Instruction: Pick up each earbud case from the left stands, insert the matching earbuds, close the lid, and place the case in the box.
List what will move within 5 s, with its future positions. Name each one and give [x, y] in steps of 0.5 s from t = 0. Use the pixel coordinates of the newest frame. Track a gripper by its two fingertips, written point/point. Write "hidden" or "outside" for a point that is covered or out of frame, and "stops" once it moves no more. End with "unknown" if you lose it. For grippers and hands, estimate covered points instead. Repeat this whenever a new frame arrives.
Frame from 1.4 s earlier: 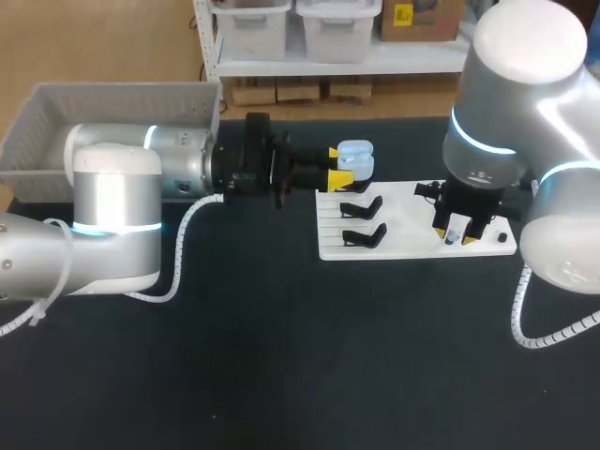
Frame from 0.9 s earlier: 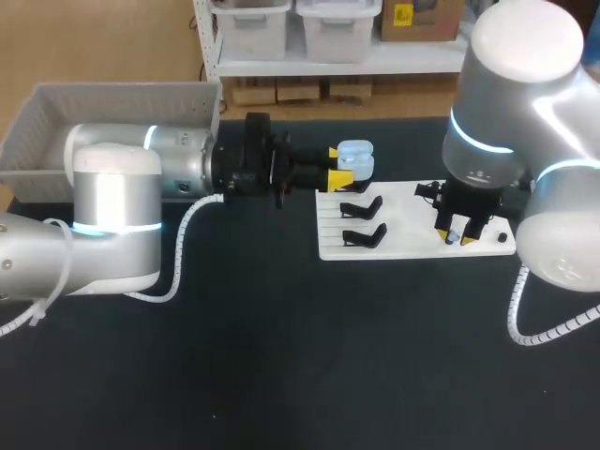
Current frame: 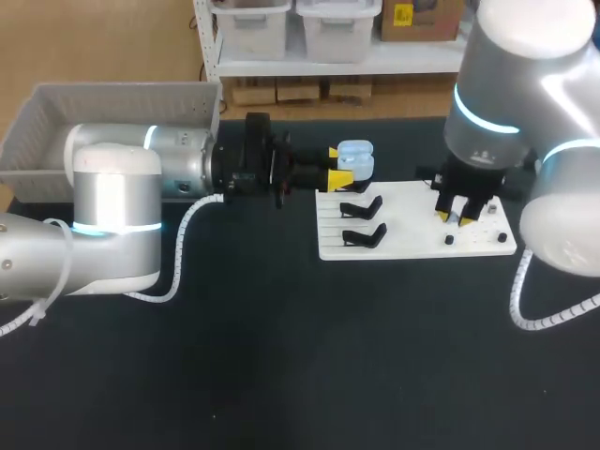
light blue earbud: [453, 217] [453, 157] [434, 134] [416, 129] [388, 136] [369, 141] [358, 146] [353, 150] stops
robot's right gripper: [449, 222]/[460, 225] [446, 163]/[458, 163] [411, 134]/[423, 132] [410, 132]/[422, 129] [383, 139]/[395, 135] [363, 142]/[374, 138] [351, 149]/[362, 145] [347, 152]/[358, 148] stops

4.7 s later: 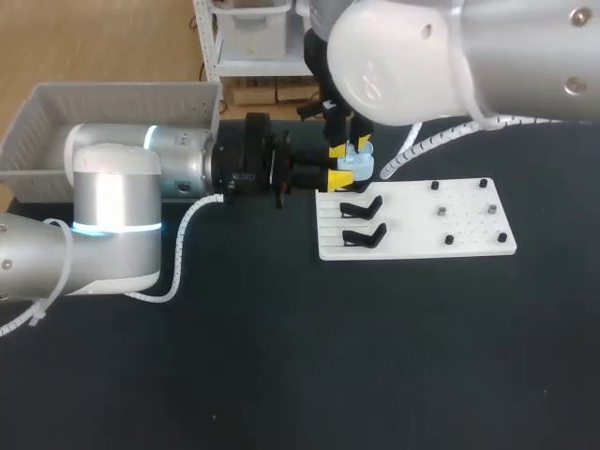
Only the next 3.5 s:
light blue earbud case: [355, 161] [355, 161] [355, 161] [355, 161] [355, 161] [355, 164] [352, 158] [306, 123]
robot's left gripper: [352, 162]/[352, 174] [352, 162]/[352, 174] [352, 162]/[352, 174] [352, 162]/[352, 174] [352, 162]/[352, 174] [352, 162]/[352, 174] [352, 162]/[352, 174] [305, 123]/[307, 135]
robot's right gripper: [344, 153]/[355, 149] [343, 154]/[354, 151] [334, 150]/[366, 139] [351, 100]/[412, 95] [360, 127]/[418, 121] [364, 146]/[423, 139] [367, 110]/[428, 106] [392, 99]/[454, 95]

